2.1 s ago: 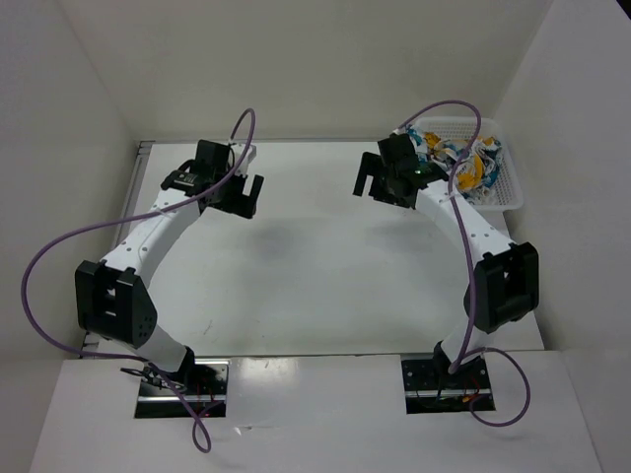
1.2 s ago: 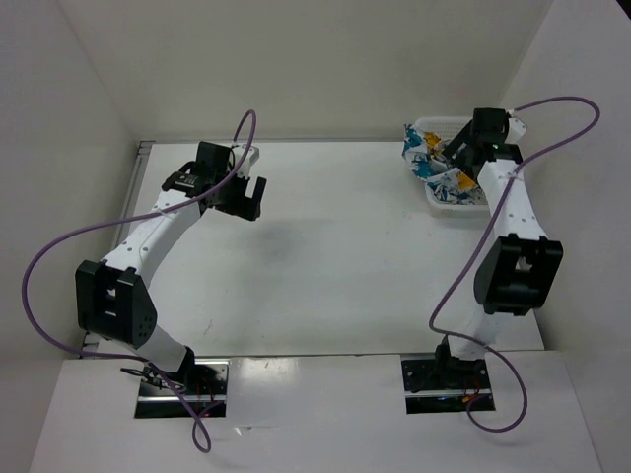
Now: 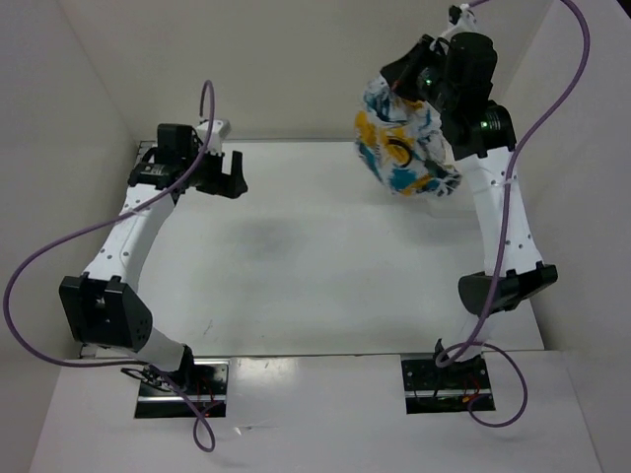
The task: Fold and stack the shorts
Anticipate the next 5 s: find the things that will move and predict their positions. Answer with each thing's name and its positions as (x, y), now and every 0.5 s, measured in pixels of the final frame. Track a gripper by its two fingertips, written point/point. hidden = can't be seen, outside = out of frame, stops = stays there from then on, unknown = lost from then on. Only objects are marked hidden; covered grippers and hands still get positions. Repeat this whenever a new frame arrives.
teal, yellow and white patterned shorts: (404, 144) (267, 232) (266, 267) (262, 264) (250, 256) (248, 248) (263, 240) (296, 238) (301, 237) (301, 235) (300, 206)
robot's left gripper: (217, 180)/(246, 188) (171, 158)/(203, 161) (187, 230)/(215, 230) (217, 269)/(217, 269) (212, 215)/(212, 215) (211, 206)/(211, 206) (212, 171)/(212, 171) (205, 147)/(230, 152) (250, 249)/(261, 255) (302, 268)/(313, 281) (271, 180)/(271, 180)
robot's right gripper: (384, 69)/(384, 69) (345, 120)/(367, 127) (311, 210)/(331, 212) (274, 280)/(303, 273) (253, 306)/(282, 291) (265, 274)/(265, 274) (294, 242)/(294, 242) (340, 162)/(371, 168) (350, 248)/(371, 254) (337, 269)/(351, 274) (349, 183)/(349, 183)

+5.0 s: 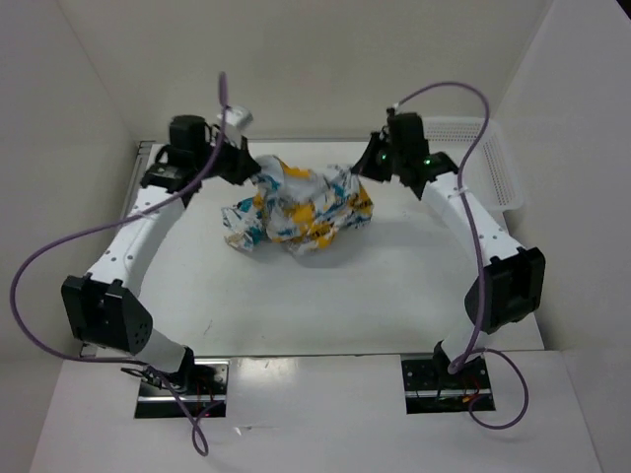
teal, yellow and white patterned shorts: (300, 206) (290, 205) (303, 262) (304, 264) (300, 259) (287, 242) (275, 226) (272, 225) (271, 222) (269, 216) (268, 203)
robot's left gripper: (262, 169)/(262, 169) (217, 167)/(217, 167) (227, 197)/(227, 197) (240, 296)/(258, 309) (256, 299)/(257, 299) (229, 202)/(236, 203) (205, 247)/(206, 247) (210, 290)/(230, 291) (222, 269)/(222, 269) (210, 245)/(210, 245) (204, 203)/(204, 203)
robot's right gripper: (352, 171)/(352, 171) (375, 167)/(375, 167) (373, 223)/(373, 223) (376, 242)/(403, 255) (388, 257)/(399, 265) (346, 260)/(346, 260) (337, 236)/(361, 250) (347, 232)/(364, 242) (347, 241)/(365, 252) (341, 248)/(354, 256) (339, 194)/(339, 194)

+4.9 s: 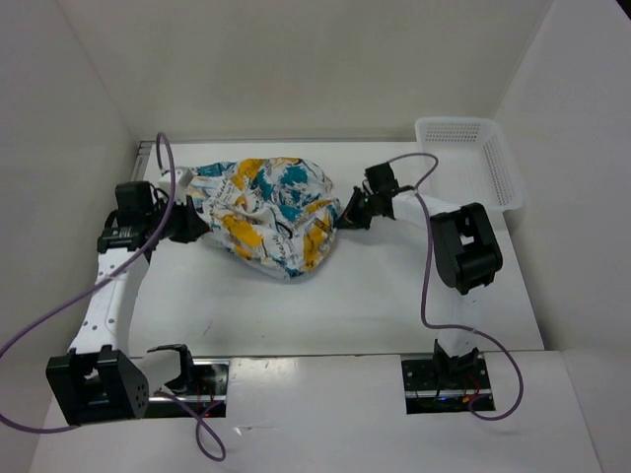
teal, yellow and white patterned shorts: (266, 210) (273, 176) (291, 211) (294, 217) (289, 204) (279, 165) (283, 146) (273, 175) (275, 212) (277, 185) (271, 135)
robot's left gripper: (208, 227)/(208, 227) (185, 166)/(185, 166) (206, 251)/(206, 251) (206, 251)/(206, 251) (204, 242)/(204, 242) (163, 114)/(163, 114) (128, 56)/(128, 56) (125, 61)/(125, 61) (174, 101)/(174, 101) (176, 100)/(176, 100) (142, 86)/(142, 86)
robot's right gripper: (336, 226)/(336, 226) (377, 153)/(377, 153) (386, 244)/(401, 255) (366, 268)/(378, 280) (366, 234)/(366, 234) (390, 112)/(390, 112) (430, 122)/(430, 122) (429, 172)/(429, 172) (376, 157)/(376, 157) (367, 145)/(367, 145) (380, 60)/(380, 60)

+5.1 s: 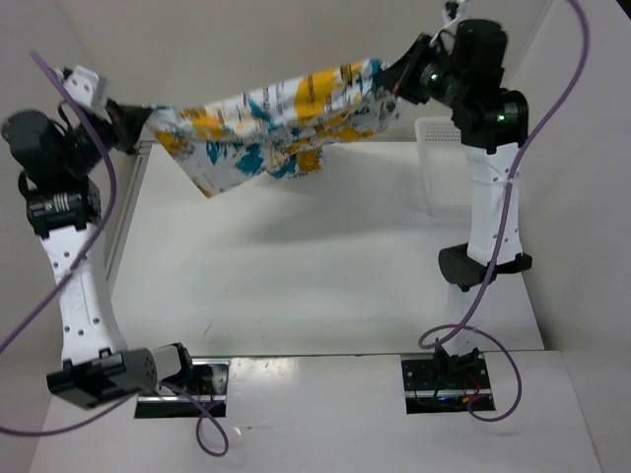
teal, yellow and white patterned shorts: (270, 125) (304, 215) (312, 241) (313, 243) (313, 243) (310, 237) (291, 184) (285, 132) (278, 141) (253, 201) (264, 224)
robot's left gripper: (150, 106)/(150, 106) (201, 230)/(201, 230) (210, 256)/(210, 256) (213, 258)/(213, 258) (216, 254)/(216, 254) (215, 247)/(215, 247) (187, 152)/(187, 152) (135, 60)/(135, 60) (76, 9)/(76, 9) (135, 57)/(135, 57) (173, 125)/(173, 125)
robot's right gripper: (374, 79)/(374, 79) (386, 259)/(388, 260) (374, 284)/(387, 297) (375, 310)/(381, 323) (374, 310)/(380, 322) (375, 312)/(376, 313) (383, 157)/(383, 157) (401, 104)/(401, 104) (458, 115)/(458, 115) (389, 162)/(389, 162) (349, 172)/(349, 172)

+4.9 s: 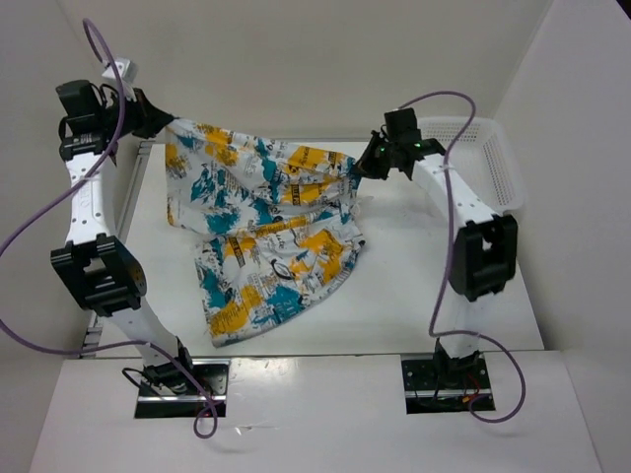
teal, yellow and white patterned shorts: (262, 226) (270, 219) (280, 246) (282, 253) (283, 257) (288, 260) (287, 262) (284, 264) (284, 264) (280, 264) (302, 246)
robot's left gripper: (170, 115)/(170, 115) (180, 159)/(180, 159) (193, 204)/(193, 204) (193, 227)/(193, 227) (194, 249)/(194, 249) (194, 284)/(220, 289) (226, 261)/(226, 261) (247, 241)/(247, 241) (255, 253)/(255, 253) (254, 252)/(254, 252) (245, 245)/(245, 245)
robot's right gripper: (354, 171)/(354, 171) (351, 162)/(351, 162) (366, 205)/(366, 205) (369, 218)/(369, 218) (375, 240)/(375, 240) (370, 248)/(392, 260) (360, 244)/(360, 244) (336, 243)/(361, 251) (357, 241)/(386, 250) (360, 253)/(362, 254) (378, 227)/(378, 227)

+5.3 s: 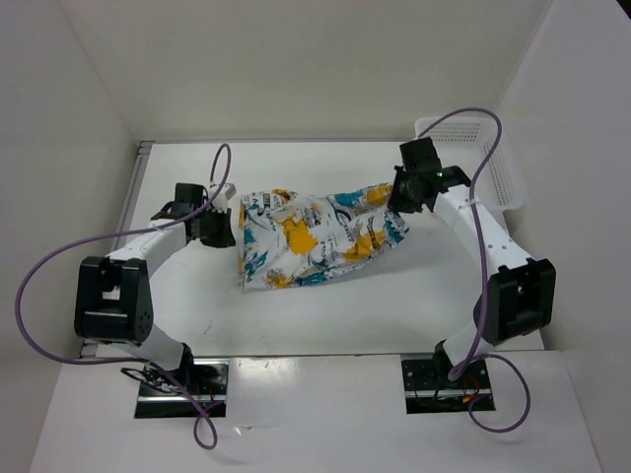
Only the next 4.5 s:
teal, yellow and white patterned shorts: (315, 236) (291, 233) (279, 233) (298, 239) (312, 237) (294, 235) (286, 235) stops
robot's left gripper: (235, 243)/(235, 243) (242, 246)/(242, 246) (232, 242)/(232, 242) (224, 238)/(224, 238) (249, 241)/(249, 241) (251, 239)/(251, 239) (251, 239)/(251, 239) (247, 240)/(247, 240) (237, 210)/(253, 214) (260, 231)/(261, 232)
robot's right gripper: (391, 208)/(391, 208) (338, 194)/(338, 194) (309, 196)/(309, 196) (375, 223)/(375, 223) (383, 213)/(383, 213) (305, 202)/(305, 202) (253, 196)/(277, 198) (274, 200)/(298, 200) (329, 223)/(352, 227) (307, 233)/(329, 236)

